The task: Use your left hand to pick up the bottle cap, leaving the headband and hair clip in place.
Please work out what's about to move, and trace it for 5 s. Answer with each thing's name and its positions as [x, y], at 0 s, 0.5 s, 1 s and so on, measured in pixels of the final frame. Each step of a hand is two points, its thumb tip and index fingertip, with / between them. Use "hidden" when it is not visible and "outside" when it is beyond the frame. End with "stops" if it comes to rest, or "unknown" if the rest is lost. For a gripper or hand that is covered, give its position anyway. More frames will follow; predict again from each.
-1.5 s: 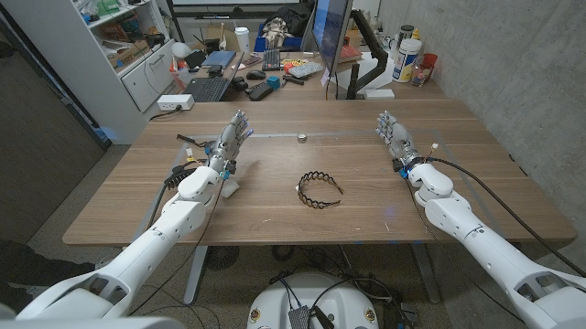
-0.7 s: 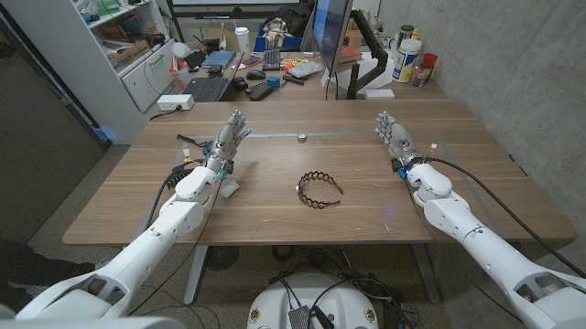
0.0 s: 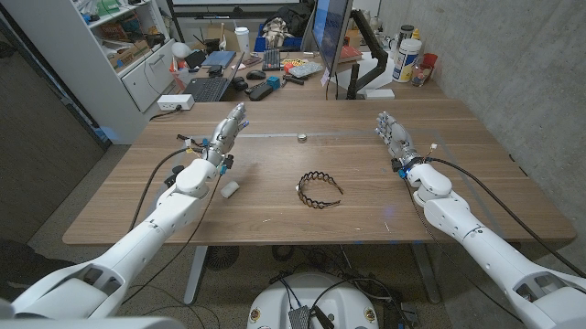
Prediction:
left hand: [248, 122]/[244, 110] [254, 109]/[253, 98] [259, 95]/[262, 86] [266, 87]/[264, 77] [271, 80]/[266, 68] [276, 75]/[272, 61] [281, 69]/[278, 57] [290, 71]/[290, 55] [297, 75]/[300, 57] [303, 81]/[307, 63] [306, 89]/[312, 72]
right hand: [375, 131]/[377, 119] [377, 129]/[378, 118] [378, 128]/[380, 117] [378, 125]/[379, 114] [377, 121]/[379, 110] stops

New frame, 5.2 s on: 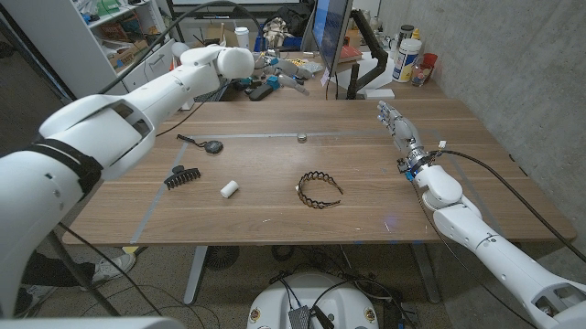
left hand: [307, 92]/[313, 76] [307, 99]/[315, 83] [307, 105]/[317, 90] [304, 110]/[317, 94] [304, 113]/[318, 97] [305, 117]/[318, 101] [304, 122]/[316, 106] [303, 127]/[315, 111] [301, 132]/[312, 116] stops

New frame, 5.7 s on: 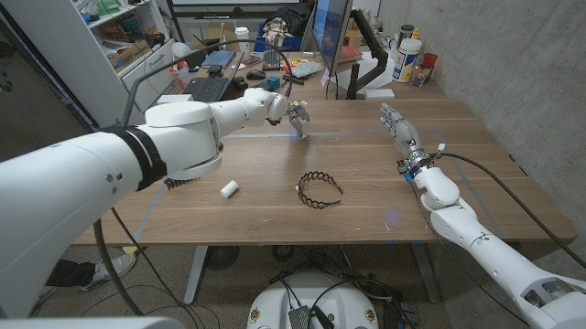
left hand: [301, 137]/[309, 121] [302, 139]/[309, 123] [304, 140]/[310, 127] [306, 142]/[310, 133] [304, 143]/[308, 137] [301, 144]/[306, 138] [301, 144]/[305, 139] [300, 143]/[304, 138] [298, 142]/[304, 137] [296, 140]/[303, 136] [297, 136]/[304, 132]

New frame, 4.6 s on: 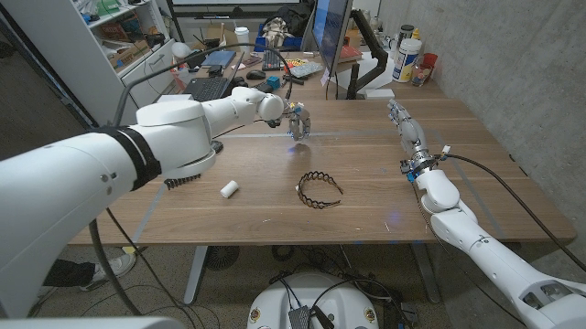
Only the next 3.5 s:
small metal bottle cap: [299, 136] [301, 131] [301, 126] [302, 122] [303, 118] [303, 114] [301, 110] [300, 107]
left hand: [296, 140]/[303, 136] [297, 135]/[305, 131] [297, 129]/[306, 126] [298, 124]/[306, 122] [299, 120]/[307, 118] [298, 117]/[307, 114] [297, 113]/[306, 110] [296, 111]/[305, 107]

